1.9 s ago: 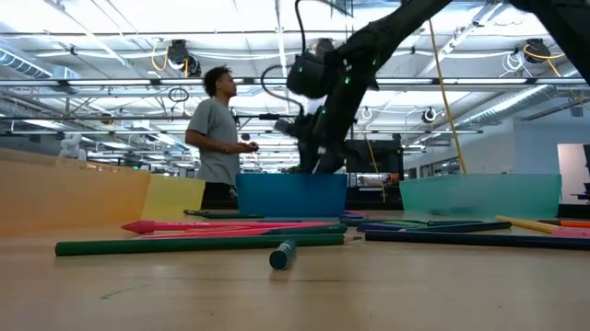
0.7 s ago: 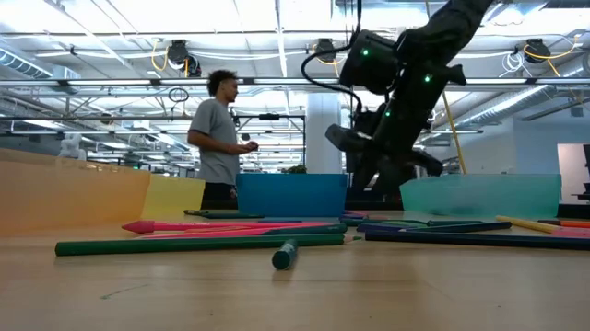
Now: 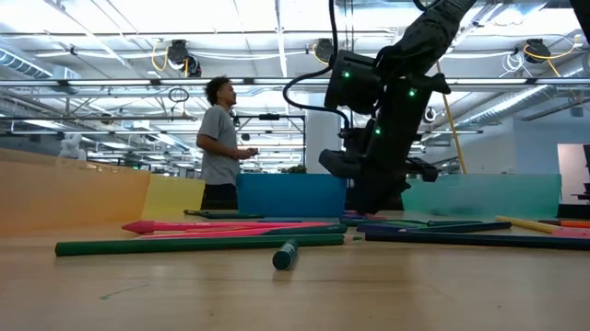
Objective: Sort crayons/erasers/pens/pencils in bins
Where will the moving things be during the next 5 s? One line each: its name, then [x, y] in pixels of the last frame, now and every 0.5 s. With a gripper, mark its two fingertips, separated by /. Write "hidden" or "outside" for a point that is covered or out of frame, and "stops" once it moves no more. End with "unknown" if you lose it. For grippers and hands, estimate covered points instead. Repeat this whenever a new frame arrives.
blue plastic bin: [291, 195] [272, 195] stops
pink pencil: [362, 215] [356, 213] [332, 129] [288, 160] hidden hidden hidden hidden hidden hidden hidden
yellow pencil: [529, 224] [529, 224] [529, 224] [529, 224] [529, 224] [529, 224] [529, 224] [509, 217] [410, 180] [310, 143] hidden
teal blue pencil: [455, 228] [455, 228] [455, 228] [455, 228] [455, 228] [455, 228] [455, 228] [454, 228] [445, 228] [437, 229] [435, 229]
robot's right gripper: [372, 225]/[379, 225] [380, 215]/[382, 215] [330, 127]/[331, 127] [291, 178]/[292, 178] [291, 145]/[304, 147] [448, 116]/[471, 120] [504, 216]/[529, 218] [507, 226]/[516, 226] [435, 181]/[438, 181] [297, 115]/[299, 116] [283, 190]/[287, 191]

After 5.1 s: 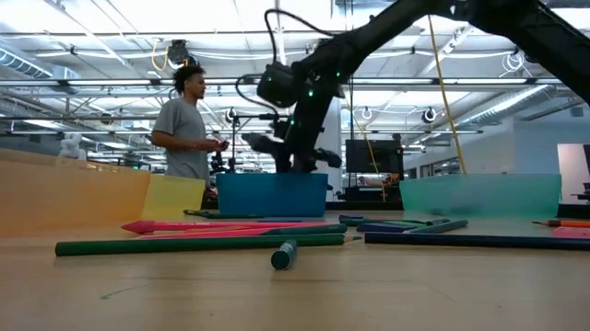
dark brown pencil: [568, 223] [568, 223] [568, 223] [568, 223] [566, 223] [538, 222] [546, 222] [546, 222] [525, 160] hidden hidden
orange pencil: [577, 223] [577, 223] [577, 223] [577, 223] [577, 223] [548, 223] stops
robot's right gripper: [280, 186]/[286, 187] [374, 109]/[381, 113] [560, 206]/[563, 202] [560, 228]/[563, 225] [545, 229]/[550, 226] [513, 215]/[518, 214] [523, 226]/[527, 225] [541, 236]/[541, 235] [450, 155]/[451, 155] [270, 98]/[271, 99] [281, 170]/[281, 170]

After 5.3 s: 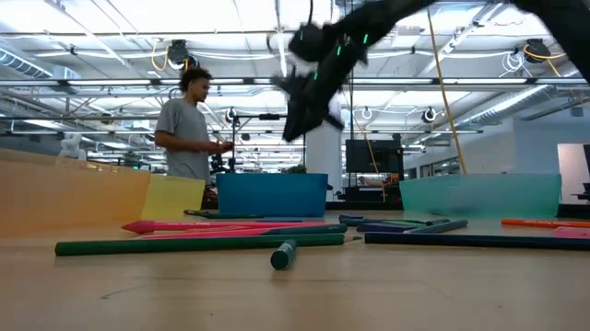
orange pencil: [548, 223] [548, 223] [548, 223] [548, 223] [549, 223] [548, 223] [547, 223] [515, 178] [472, 117] hidden hidden
robot's right gripper: [283, 136]/[286, 138] [412, 88]/[418, 91] [553, 189]/[554, 188] [551, 227]/[557, 225] [549, 230]/[551, 229] [549, 230]/[551, 229] [581, 247]/[583, 243] [561, 208]/[562, 206] [395, 55]/[396, 57] outside outside

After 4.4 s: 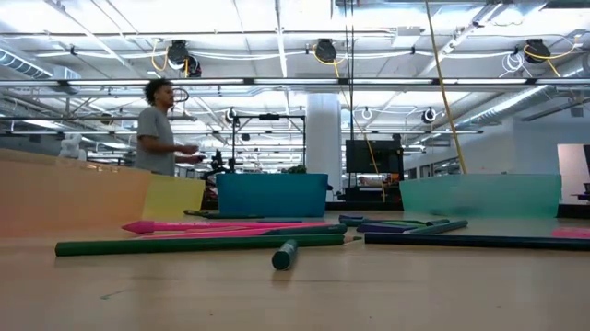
orange pencil: hidden hidden hidden [285, 87] [280, 138] hidden hidden hidden hidden hidden hidden
dark gray pencil: hidden hidden hidden hidden hidden hidden hidden hidden hidden [567, 172] [472, 85]
robot's left gripper: outside outside outside [324, 30]/[325, 29] [277, 160]/[279, 159] [269, 196]/[273, 195] [264, 164]/[285, 157] [259, 98]/[276, 90] [256, 38]/[268, 29] [219, 2]/outside outside
robot's right gripper: outside outside outside outside [361, 28]/[367, 49] [456, 141]/[456, 150] outside outside outside outside [395, 11]/[396, 14]

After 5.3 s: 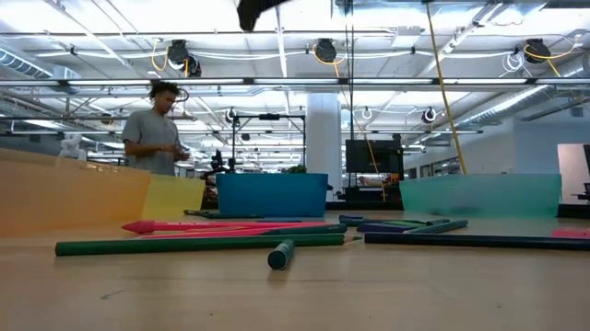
dark gray pencil: hidden hidden hidden [271, 114] [264, 165] hidden hidden hidden hidden hidden hidden
navy blue pencil: [479, 241] [479, 241] [479, 241] [479, 241] [479, 241] [479, 241] [479, 241] [508, 244] [520, 243] [527, 242] [483, 152]
pink eraser: [572, 233] [572, 233] [572, 233] [572, 233] [572, 233] [572, 233] [572, 233] hidden hidden [572, 233] [552, 228]
robot's left gripper: outside [361, 4]/outside outside [283, 106]/[285, 105] [270, 182]/[272, 181] [268, 198]/[282, 195] [250, 92]/[262, 85] [227, 25]/[234, 18] [210, 31]/[217, 27] [210, 31]/[217, 27] [209, 41]/[216, 37]
robot's right gripper: outside outside outside outside/[367, 19] [380, 80]/[381, 96] [520, 177]/[481, 187] [530, 269]/[500, 255] outside outside outside [523, 160]/[522, 160]

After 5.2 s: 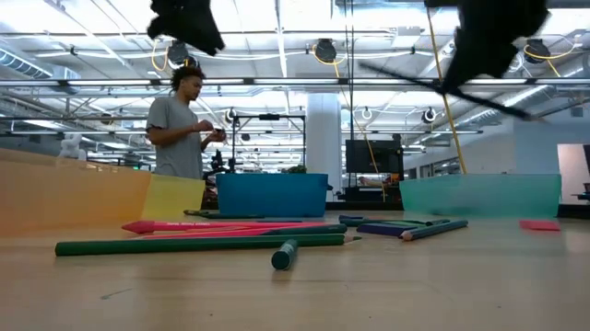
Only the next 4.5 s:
navy blue pencil: [452, 92] [361, 17] [348, 7] [341, 18] [309, 50] [276, 122] [281, 160] hidden hidden hidden
robot's left gripper: [218, 55]/[224, 49] [285, 14]/outside outside outside [304, 42]/[304, 40] [278, 116]/[280, 115] [287, 170]/[289, 169] [264, 177]/[275, 175] [250, 78]/[263, 69] outside
robot's right gripper: [441, 88]/[441, 89] [348, 3]/[348, 5] outside outside outside/[347, 8] [366, 3]/[372, 16] [374, 22]/[377, 33] [451, 130]/[424, 133] [457, 197]/[436, 197] [448, 233]/[434, 231]

